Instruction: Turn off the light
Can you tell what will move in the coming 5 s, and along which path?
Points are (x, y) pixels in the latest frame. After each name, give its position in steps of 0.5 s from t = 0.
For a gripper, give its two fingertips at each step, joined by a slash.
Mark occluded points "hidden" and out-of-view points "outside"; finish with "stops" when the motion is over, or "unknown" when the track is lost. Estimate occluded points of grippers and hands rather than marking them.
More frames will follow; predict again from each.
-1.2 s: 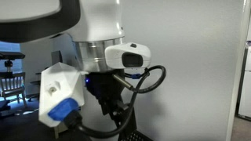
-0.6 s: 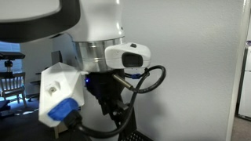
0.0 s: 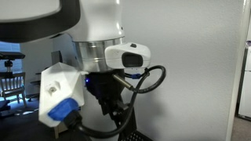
gripper: (125, 138)/(107, 115) (124, 135)/(106, 114) (117, 114)/(98, 104) (116, 102)/(96, 102) (118, 99)/(98, 101) (119, 83)/(100, 90) (123, 75)/(109, 83) (126, 69)/(118, 77) (127, 66)/(120, 74) (129, 65)/(123, 73) (127, 65)/(122, 73)

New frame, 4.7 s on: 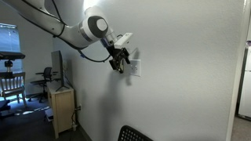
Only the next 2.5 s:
gripper: (129, 64)/(123, 73) (128, 65)/(123, 74) (132, 64)/(128, 73) (136, 66)/(132, 74) (136, 67)/(131, 76) (136, 69)/(131, 78)

